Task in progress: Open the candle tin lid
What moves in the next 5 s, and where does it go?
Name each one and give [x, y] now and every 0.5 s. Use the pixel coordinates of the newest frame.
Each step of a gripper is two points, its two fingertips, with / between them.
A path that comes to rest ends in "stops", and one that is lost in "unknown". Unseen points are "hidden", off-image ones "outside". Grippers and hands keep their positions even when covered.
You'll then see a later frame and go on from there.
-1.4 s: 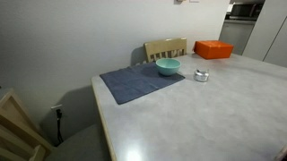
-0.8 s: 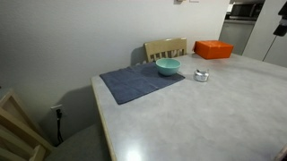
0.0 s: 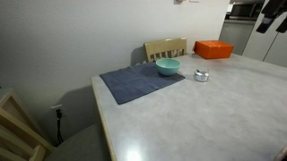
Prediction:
gripper: [278, 30]/[261, 31] [266, 32]/[251, 30] [247, 36]/[233, 34] [235, 51]/[221, 50] [230, 50]/[217, 49] [227, 59]/[213, 60] [215, 59]/[203, 60] [213, 65]/[200, 67] [211, 70]/[199, 72] [209, 68]/[197, 70] [207, 70]/[198, 71]

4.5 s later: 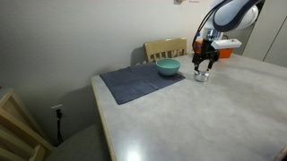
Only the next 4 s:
silver candle tin lid: [202, 73] [202, 72] [203, 73] [205, 73] [206, 75] [205, 83] [202, 88] [200, 88] [200, 88]
gripper: [209, 68]/[197, 70] [207, 70]/[198, 71] [208, 69]/[199, 71] [208, 62]/[199, 64] [212, 73]/[203, 74] [213, 80]/[204, 82] [206, 86]/[198, 89] [205, 85]/[196, 88] [205, 81]/[193, 85]

